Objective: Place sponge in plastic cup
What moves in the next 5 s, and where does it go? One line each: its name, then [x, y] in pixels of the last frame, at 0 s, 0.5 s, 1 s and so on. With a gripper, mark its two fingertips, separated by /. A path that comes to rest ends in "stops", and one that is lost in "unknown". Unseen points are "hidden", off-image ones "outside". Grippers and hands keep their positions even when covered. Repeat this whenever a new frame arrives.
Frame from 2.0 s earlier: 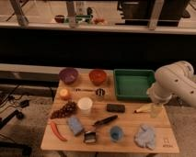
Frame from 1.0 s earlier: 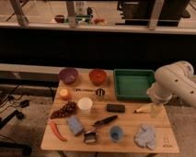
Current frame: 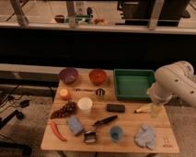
robot's right gripper: [153, 115]/[147, 93] [153, 116]/[147, 93] [145, 120]/[136, 96] [131, 126]/[118, 102] [123, 129]/[109, 106] [124, 130]/[111, 106] [113, 129]/[98, 107] [95, 131]/[79, 111] [87, 136]/[70, 118] [79, 136]/[61, 119] [79, 136]/[61, 119]

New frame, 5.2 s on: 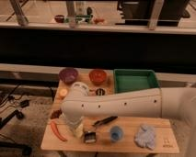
robot's right gripper: [78, 136]/[60, 119] [73, 135]/[55, 119] [71, 133]/[55, 117] [71, 132]/[56, 116] [71, 131]/[56, 116] [73, 131]/[59, 116] [76, 131]/[63, 116] [77, 131]/[64, 116] [78, 132]/[66, 117] [79, 132]/[67, 117] [80, 132]/[68, 117]

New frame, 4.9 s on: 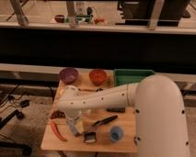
blue sponge: [75, 126] [74, 127] [74, 127] [74, 127] [73, 125] [74, 121] [81, 118] [95, 116] [96, 116] [100, 115] [105, 114]
robot's right gripper: [80, 132]/[68, 117] [81, 133]/[69, 117] [81, 134]/[68, 119] [77, 130]/[71, 123] [73, 125]/[70, 122] [74, 120]/[72, 116] [83, 117]/[80, 112] [96, 115]/[95, 110] [98, 115]/[96, 110] [100, 114]/[98, 110] [108, 114]/[107, 109]

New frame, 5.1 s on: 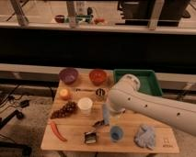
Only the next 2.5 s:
blue sponge: [107, 114] [109, 120] [112, 125] [113, 127] [114, 129] [114, 130]
robot's right gripper: [108, 114]/[107, 109] [112, 119]/[111, 114] [115, 124]/[113, 119] [115, 126]/[114, 121] [116, 128]/[115, 123] [117, 129]/[116, 124]

